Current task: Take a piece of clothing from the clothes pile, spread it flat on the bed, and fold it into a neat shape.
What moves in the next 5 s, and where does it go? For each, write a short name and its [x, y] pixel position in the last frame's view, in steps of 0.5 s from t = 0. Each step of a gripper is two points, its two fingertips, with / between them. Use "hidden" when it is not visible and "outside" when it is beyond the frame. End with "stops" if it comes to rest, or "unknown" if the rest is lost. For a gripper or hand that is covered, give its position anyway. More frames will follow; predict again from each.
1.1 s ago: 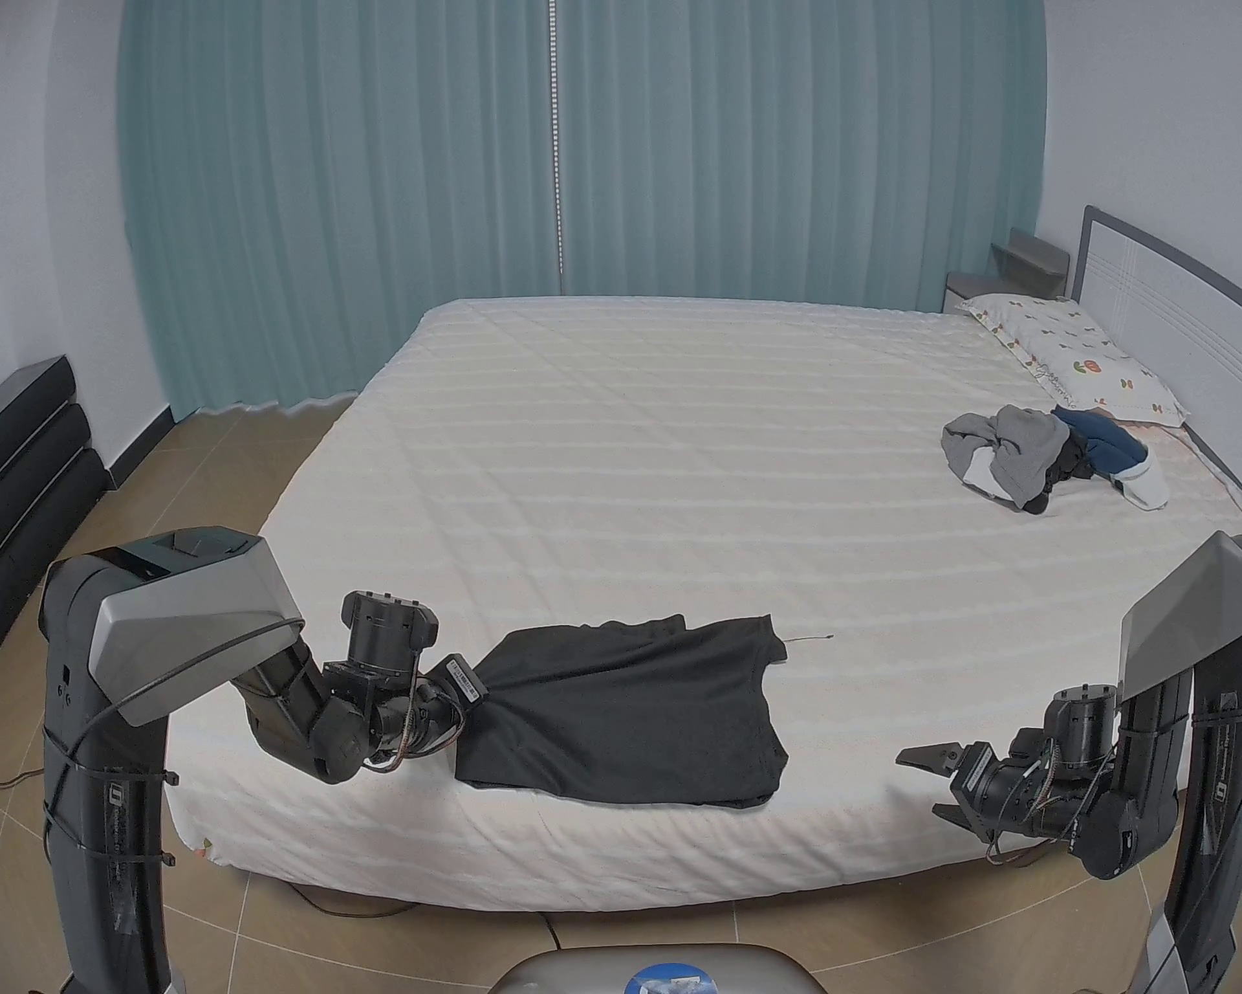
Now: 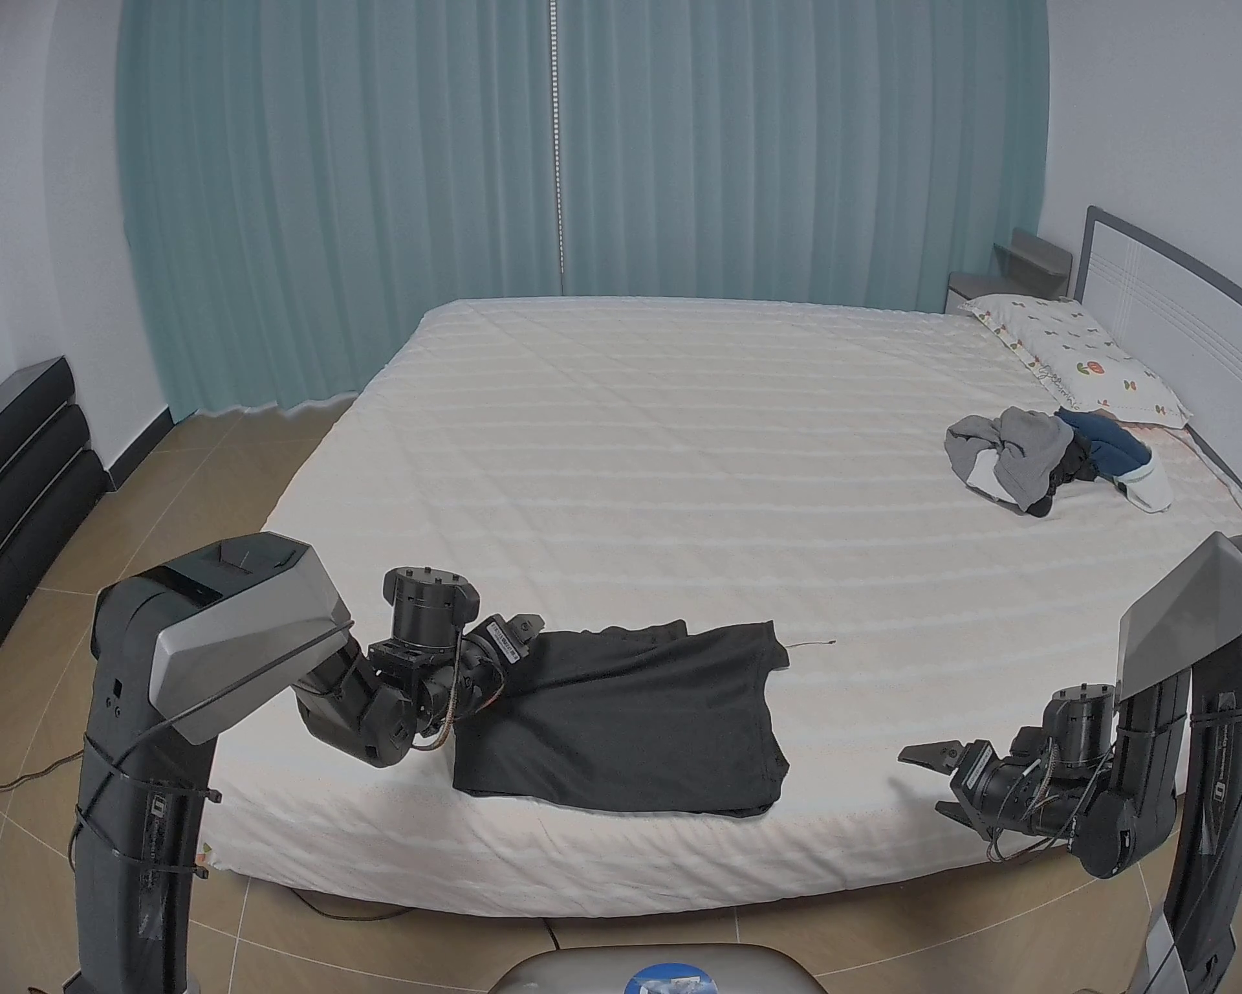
robot's left gripper: [474, 670]/[536, 624] [504, 651]/[509, 647] [480, 648]/[484, 645] [467, 649]/[473, 644] [414, 657]/[466, 598] [341, 580]/[399, 510] [198, 557]/[266, 489] [58, 615]/[122, 580] outside/[35, 738] outside/[40, 774] outside/[74, 818]
robot's right gripper: [905, 746]/[940, 797] [905, 748]/[940, 798] [905, 749]/[940, 799] [905, 749]/[940, 799] [908, 737]/[944, 787] [964, 655]/[1014, 687] [1080, 624]/[1135, 629] [1114, 807]/[1172, 764] [1186, 832]/outside [1184, 862]/outside [1161, 845]/[1238, 775]

